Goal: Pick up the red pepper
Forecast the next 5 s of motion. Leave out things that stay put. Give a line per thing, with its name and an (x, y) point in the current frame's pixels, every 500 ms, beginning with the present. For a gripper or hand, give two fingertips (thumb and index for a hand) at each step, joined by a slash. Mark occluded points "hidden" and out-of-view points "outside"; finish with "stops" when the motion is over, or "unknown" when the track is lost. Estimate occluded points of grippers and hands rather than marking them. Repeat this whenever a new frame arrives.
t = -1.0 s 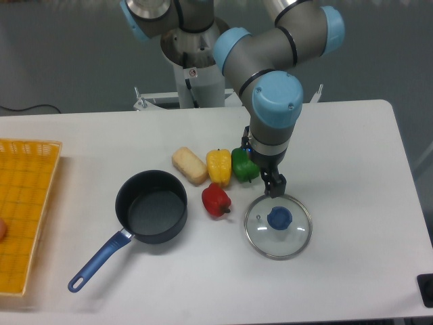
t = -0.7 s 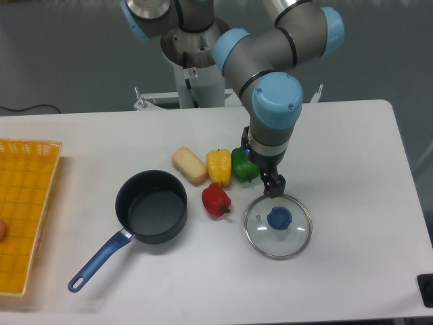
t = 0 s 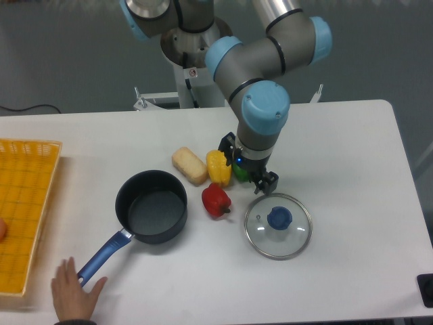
dark saucepan with blue handle: (143, 216) (127, 234) stops
human hand: (106, 278)/(72, 259) (83, 303)/(68, 292) outside outside outside outside outside outside outside outside outside
gripper: (257, 189)/(230, 165) (246, 189)/(213, 173) (244, 192)/(209, 184) (242, 200)/(206, 195) (236, 201)/(201, 198) (233, 202)/(198, 199) (235, 201)/(203, 199) (230, 203)/(207, 201) (229, 204)/(209, 203) (225, 207)/(208, 205) (224, 207)/(210, 206)

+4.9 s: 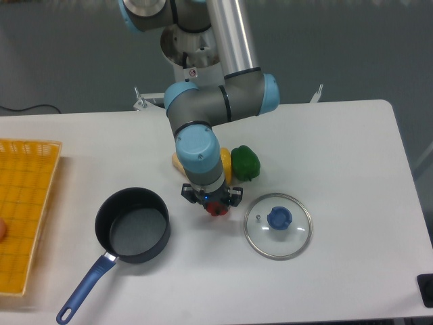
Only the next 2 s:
red pepper: (216, 201) (216, 207) (212, 209) (205, 198) (204, 196)
gripper: (224, 207)/(210, 206) (225, 211)/(211, 210) (220, 215)/(205, 213) (212, 203)/(196, 200) (211, 201)/(196, 197)

